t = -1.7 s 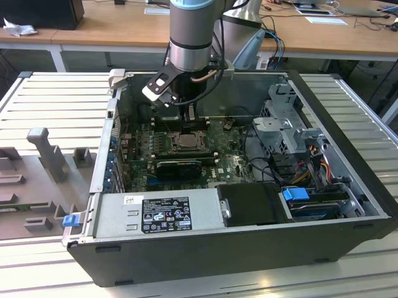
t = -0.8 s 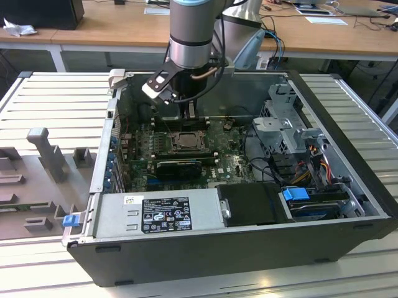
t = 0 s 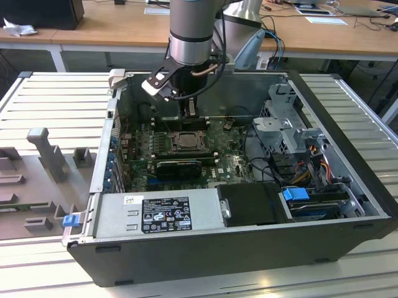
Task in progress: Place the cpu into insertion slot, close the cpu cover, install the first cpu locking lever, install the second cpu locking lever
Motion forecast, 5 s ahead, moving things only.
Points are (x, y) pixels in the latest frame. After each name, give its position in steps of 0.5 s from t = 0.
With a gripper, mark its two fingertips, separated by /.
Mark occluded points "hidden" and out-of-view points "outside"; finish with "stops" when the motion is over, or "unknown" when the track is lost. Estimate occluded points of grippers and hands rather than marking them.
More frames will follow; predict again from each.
gripper: (186, 136)/(186, 136) (186, 135)/(186, 135) (186, 133)/(186, 133) (186, 130)/(186, 130) stops

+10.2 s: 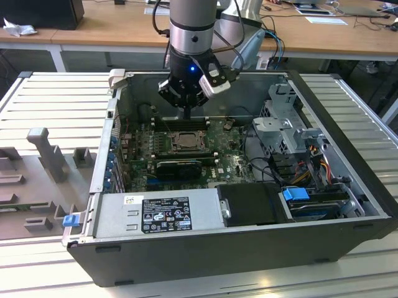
metal cpu locking lever: (164, 122) (164, 122) (164, 122) (164, 122) (164, 122) (164, 122) (165, 122) (176, 123) (184, 126) stops
gripper: (187, 126)/(186, 126) (177, 126)/(177, 126) (164, 127)/(163, 127) (155, 129)/(155, 129) (153, 128)/(153, 128) (153, 126)/(153, 126) (159, 125)/(158, 125) (170, 125)/(170, 125) (182, 126)/(182, 126) (183, 126)/(183, 126) (185, 129)/(185, 129)

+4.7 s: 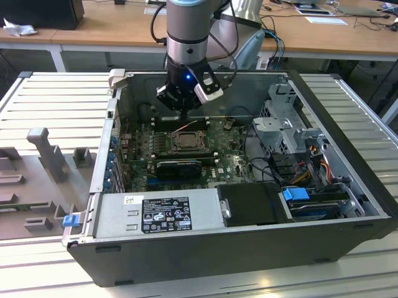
gripper: (184, 127)/(183, 127) (186, 129)/(186, 129) (186, 129)/(186, 129) (188, 130)/(188, 130) (190, 131)/(190, 131) (192, 133)/(192, 133) (193, 134)/(193, 134) (193, 136)/(193, 136) stops

